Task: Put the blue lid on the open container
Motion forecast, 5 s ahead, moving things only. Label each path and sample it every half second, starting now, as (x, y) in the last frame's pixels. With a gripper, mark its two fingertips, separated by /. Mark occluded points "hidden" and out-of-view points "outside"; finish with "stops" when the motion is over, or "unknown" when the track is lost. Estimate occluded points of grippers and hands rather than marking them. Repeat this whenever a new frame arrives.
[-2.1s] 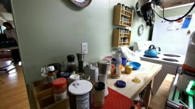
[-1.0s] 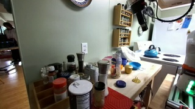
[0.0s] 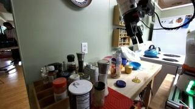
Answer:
gripper: (141, 43)/(136, 44) (134, 57)/(127, 59) (133, 60)/(125, 62) (128, 70)/(121, 73) (129, 76)/(123, 79) (127, 80)/(120, 84) (126, 79)/(119, 83) (125, 81)/(119, 84) (125, 80)/(117, 84) (124, 83)/(118, 86) (126, 82)/(120, 85)

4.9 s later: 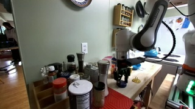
blue lid: (122, 84) (126, 75) (123, 63) (119, 51) (118, 51) stops
gripper: (125, 82)/(119, 85) (130, 74)/(125, 77) (129, 59)/(124, 61) (123, 50)/(117, 51) (121, 51)/(116, 52) (120, 52)/(115, 53) (120, 52)/(115, 53) (120, 51)/(115, 52) (120, 51)/(115, 52) (121, 52)/(115, 53) (121, 52)/(116, 53)

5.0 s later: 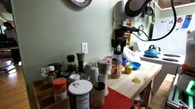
blue lid: (118, 53) (117, 53) (117, 53) (117, 53) (117, 53) (117, 53) (116, 54) (115, 54) (113, 54) (115, 54) (117, 54)
gripper: (121, 52)/(116, 53) (121, 52)/(116, 53) (121, 52)/(116, 53) (121, 52)/(116, 53) (121, 52)/(116, 53) (121, 53)/(116, 53) (122, 52)/(115, 53) (119, 52)/(116, 53) (117, 52)/(117, 52) (119, 52)/(116, 53) (121, 51)/(114, 52)

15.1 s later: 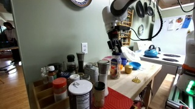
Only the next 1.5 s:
gripper: (120, 53)/(115, 54) (121, 52)/(114, 54) (120, 46)/(114, 47) (122, 38)/(116, 38)

